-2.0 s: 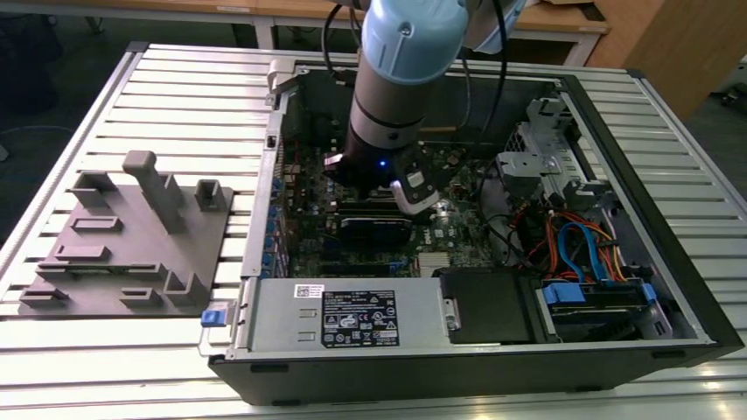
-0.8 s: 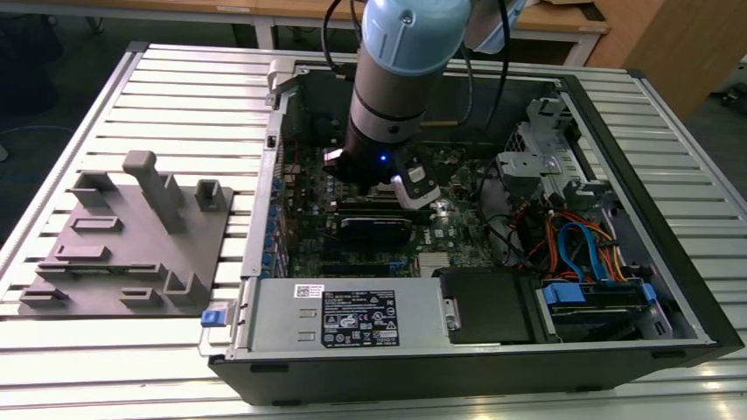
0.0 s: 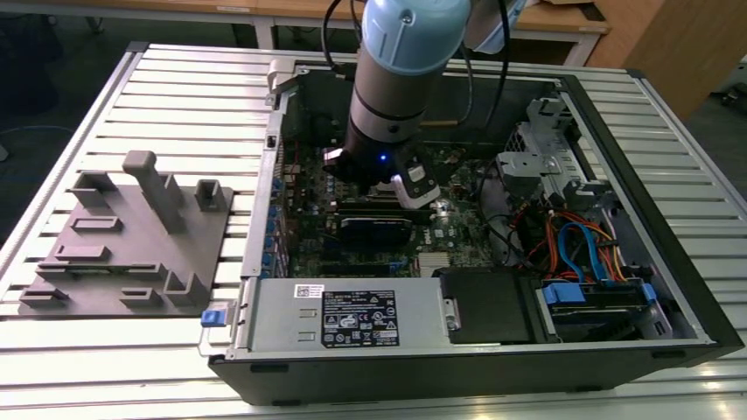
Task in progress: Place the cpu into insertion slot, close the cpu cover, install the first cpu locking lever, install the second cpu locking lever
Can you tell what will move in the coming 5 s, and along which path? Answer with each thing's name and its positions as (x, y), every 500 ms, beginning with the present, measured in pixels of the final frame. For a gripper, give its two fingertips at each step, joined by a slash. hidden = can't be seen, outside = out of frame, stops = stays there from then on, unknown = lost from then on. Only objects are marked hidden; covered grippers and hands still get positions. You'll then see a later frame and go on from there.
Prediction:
gripper: (362, 197)/(362, 197) (362, 197)/(362, 197) (362, 196)/(362, 196) (362, 196)/(362, 196) (362, 195)/(362, 195) (362, 193)/(362, 193) (363, 189)/(362, 189) (363, 185)/(362, 185) (364, 183)/(363, 183) (367, 180)/(366, 180) (370, 180)/(370, 180)

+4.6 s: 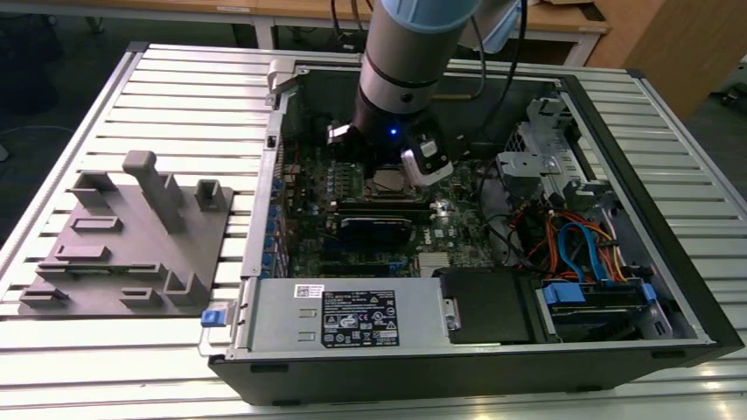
gripper: (367, 180)/(367, 180) (371, 180)/(370, 180) (373, 179)/(373, 179) (379, 179)/(379, 179) (383, 180)/(382, 180) (383, 183)/(382, 183) (383, 187)/(383, 187) (380, 191)/(379, 191) (374, 196)/(374, 196) (371, 200)/(370, 200) (371, 202)/(371, 202)

